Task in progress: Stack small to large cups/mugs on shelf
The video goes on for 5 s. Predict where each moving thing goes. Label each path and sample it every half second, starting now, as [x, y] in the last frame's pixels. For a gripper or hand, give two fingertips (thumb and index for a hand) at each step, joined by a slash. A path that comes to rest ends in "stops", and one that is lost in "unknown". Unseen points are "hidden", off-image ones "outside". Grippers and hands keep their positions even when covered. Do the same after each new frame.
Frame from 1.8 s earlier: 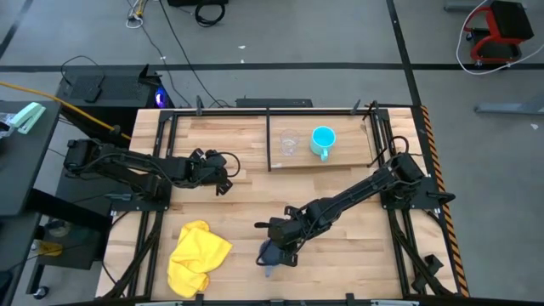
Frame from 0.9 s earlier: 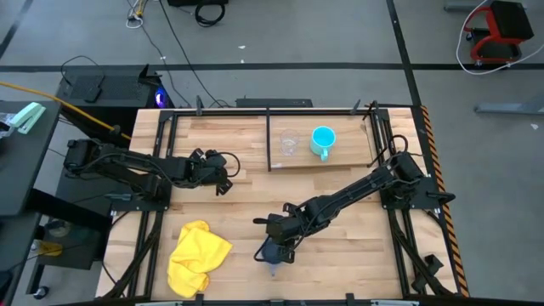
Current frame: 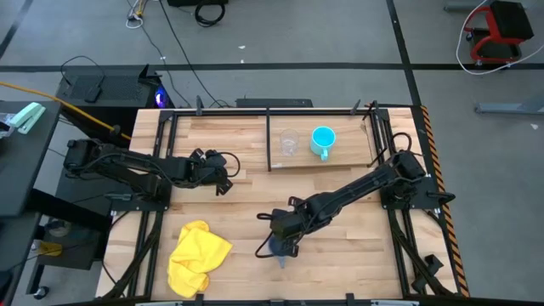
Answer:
blue-gray mug: [279, 246] [310, 213] [333, 175] [353, 153] [355, 138] [352, 133] [354, 136] stops
robot's left gripper: [222, 166]/[222, 167] [222, 166]/[223, 167] [222, 166]/[223, 167] [225, 166]/[226, 166] [227, 155]/[227, 155] stops
robot's right gripper: [283, 231]/[283, 231] [315, 197]/[315, 197] [342, 160]/[342, 160] [362, 142]/[362, 142] [363, 127]/[364, 126] [356, 120]/[356, 120] [359, 129]/[359, 129] [358, 129]/[359, 129] [358, 128]/[360, 126] [356, 124]/[358, 122] [356, 117]/[358, 116]

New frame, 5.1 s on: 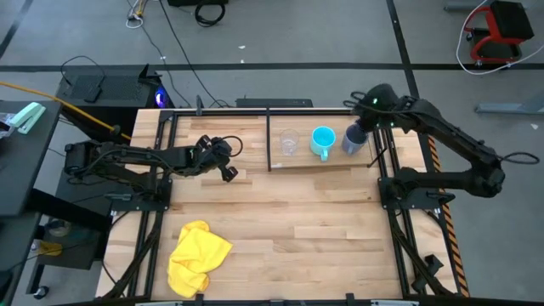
robot's right gripper: [355, 123]/[356, 121] [348, 147]/[349, 146] [346, 146]/[346, 146] [351, 149]/[351, 149] [360, 149]/[360, 149] [366, 148]/[366, 148] [368, 142]/[368, 142] [367, 138]/[367, 138] [350, 148]/[350, 148] [345, 148]/[345, 148] [345, 142]/[345, 142]

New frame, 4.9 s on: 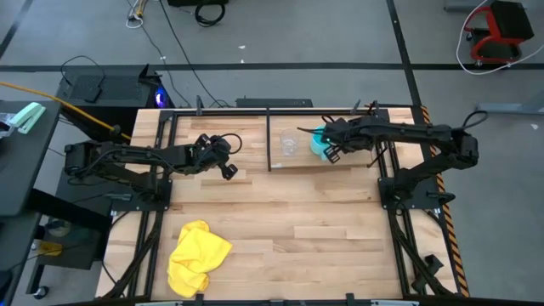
robot's right gripper: [344, 143]/[344, 143] [351, 144]/[351, 144] [357, 149]/[357, 148] [351, 143]/[351, 143] [356, 129]/[356, 129] [355, 130]/[355, 130] [350, 132]/[350, 132] [347, 134]/[347, 134] [352, 133]/[352, 132] [355, 136]/[356, 136] [339, 169]/[339, 168]

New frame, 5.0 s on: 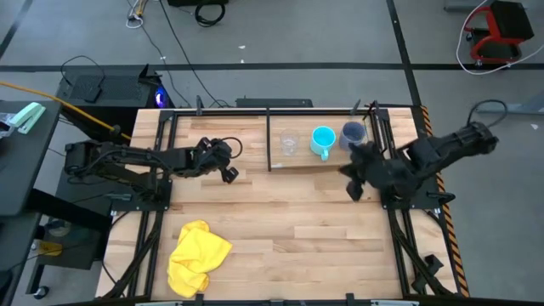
robot's left gripper: [230, 155]/[230, 155] [236, 166]/[237, 167] [240, 189]/[240, 190] [191, 160]/[190, 162] [175, 156]/[174, 158] [187, 163]/[187, 164] [203, 173]/[203, 174] [209, 179]/[209, 180] stops
robot's right gripper: [339, 169]/[339, 168] [329, 201]/[329, 200] [336, 237]/[335, 236] [373, 199]/[372, 198] [399, 168]/[398, 167] [398, 167]/[397, 166] [376, 183]/[375, 183] [360, 191]/[359, 190] [347, 201]/[347, 201] stops

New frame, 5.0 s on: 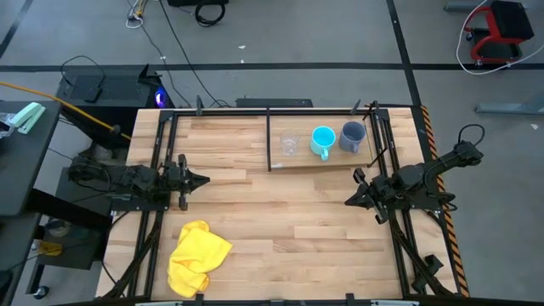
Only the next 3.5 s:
human hand: outside outside outside outside [0, 301]/[5, 290] [0, 293]/[7, 282] stops

